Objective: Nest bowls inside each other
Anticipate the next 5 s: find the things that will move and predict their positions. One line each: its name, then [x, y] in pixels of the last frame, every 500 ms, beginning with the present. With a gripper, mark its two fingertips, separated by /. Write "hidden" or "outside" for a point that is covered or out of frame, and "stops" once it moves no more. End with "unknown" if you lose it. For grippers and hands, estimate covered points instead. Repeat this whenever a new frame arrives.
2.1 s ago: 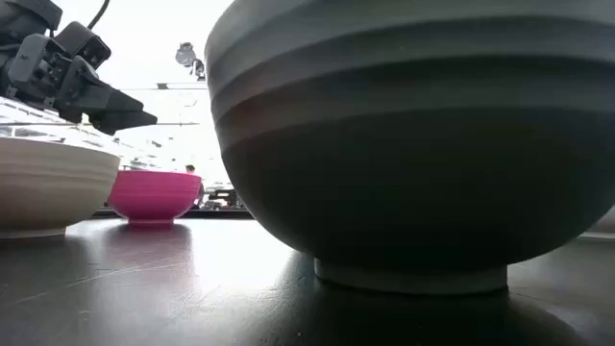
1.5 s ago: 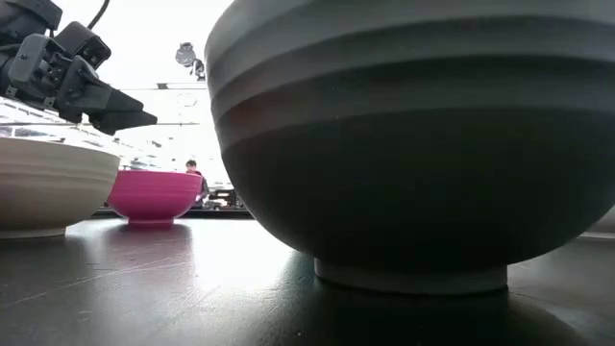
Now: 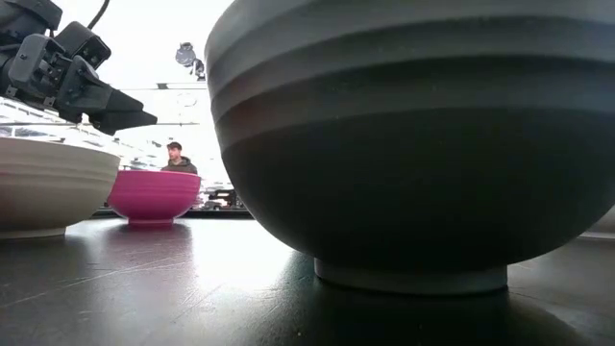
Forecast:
black robot gripper: [143, 106]/[157, 120] [143, 106]/[157, 120] [143, 106]/[157, 120] [143, 106]/[157, 120] [143, 106]/[157, 120] [150, 74]/[161, 92] [156, 43]/[165, 63] [154, 25]/[164, 43] [140, 4]/[155, 12] [134, 0]/[152, 2] [128, 0]/[150, 1]

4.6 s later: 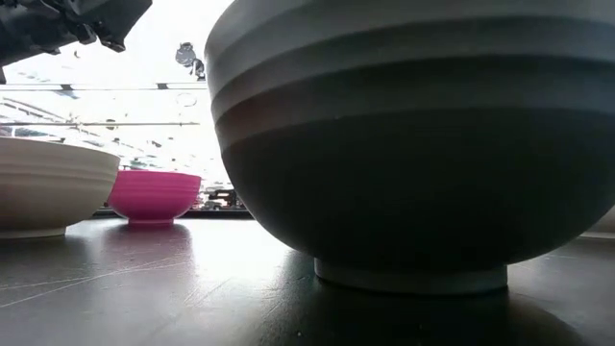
black robot gripper: [133, 0]/[152, 1] [127, 0]/[150, 1] [121, 0]/[147, 0] [123, 0]/[150, 5] [133, 0]/[155, 13] [137, 0]/[157, 18] stops

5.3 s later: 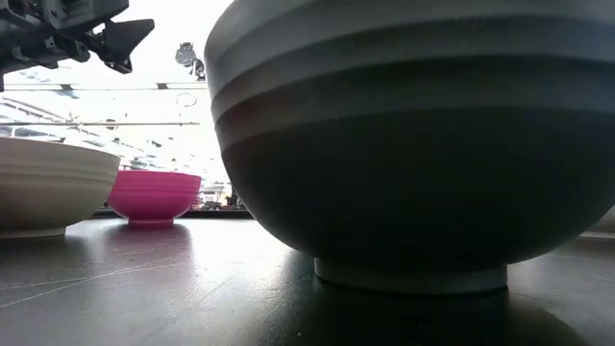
black robot gripper: [129, 3]/[154, 24] [129, 3]/[154, 24] [128, 0]/[154, 12] [135, 0]/[157, 18] [138, 12]/[160, 35] [136, 24]/[160, 45] [134, 21]/[158, 43] stops

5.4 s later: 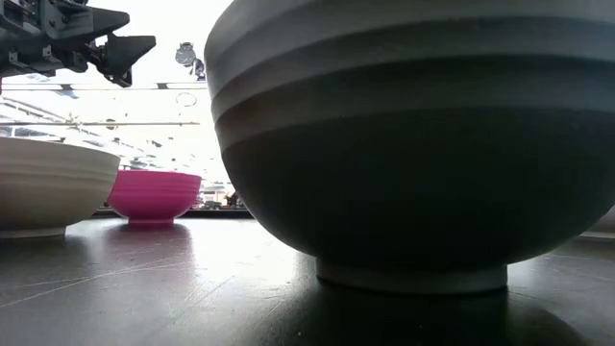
black robot gripper: [130, 18]/[156, 41] [130, 18]/[156, 41] [128, 17]/[155, 41] [127, 16]/[154, 40] [124, 4]/[152, 22] [144, 17]/[160, 34] [154, 17]/[156, 34] [175, 73]/[165, 83] [182, 117]/[172, 129] [162, 151]/[166, 144] [172, 180]/[171, 170]

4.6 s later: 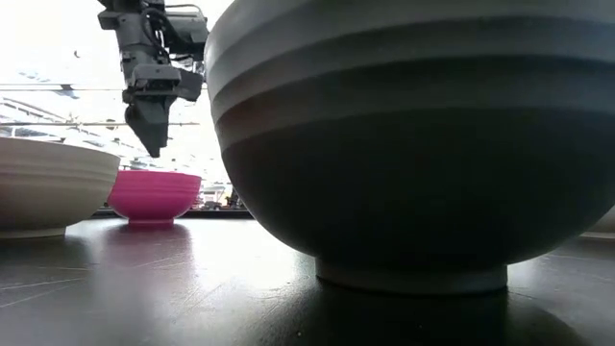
pink bowl: [154, 197] [154, 197] [175, 196] [209, 158] hidden hidden hidden hidden hidden hidden hidden
black robot gripper: [157, 158]/[164, 146] [176, 186]/[173, 177] [184, 194]/[181, 188] [212, 151]/[210, 147] [307, 91]/[302, 94] [380, 120]/[370, 122] [387, 139]/[377, 140] [394, 159]/[384, 159] [394, 161]/[382, 161] [399, 160]/[375, 156] [358, 111]/[337, 113]

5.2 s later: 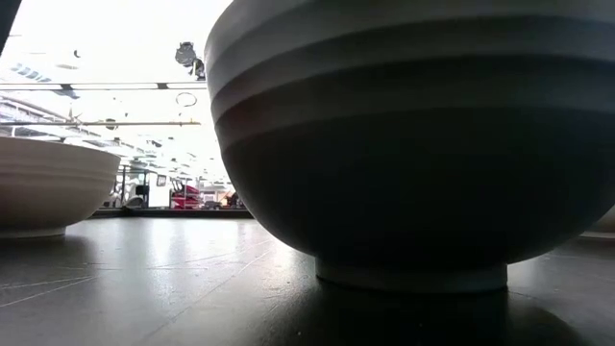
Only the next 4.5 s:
black robot gripper: [341, 91]/[322, 96] [257, 30]/[256, 44] [210, 4]/[219, 21] [209, 8]/[217, 24] [209, 3]/[219, 21] [208, 0]/[221, 18] [208, 0]/[221, 17] stops

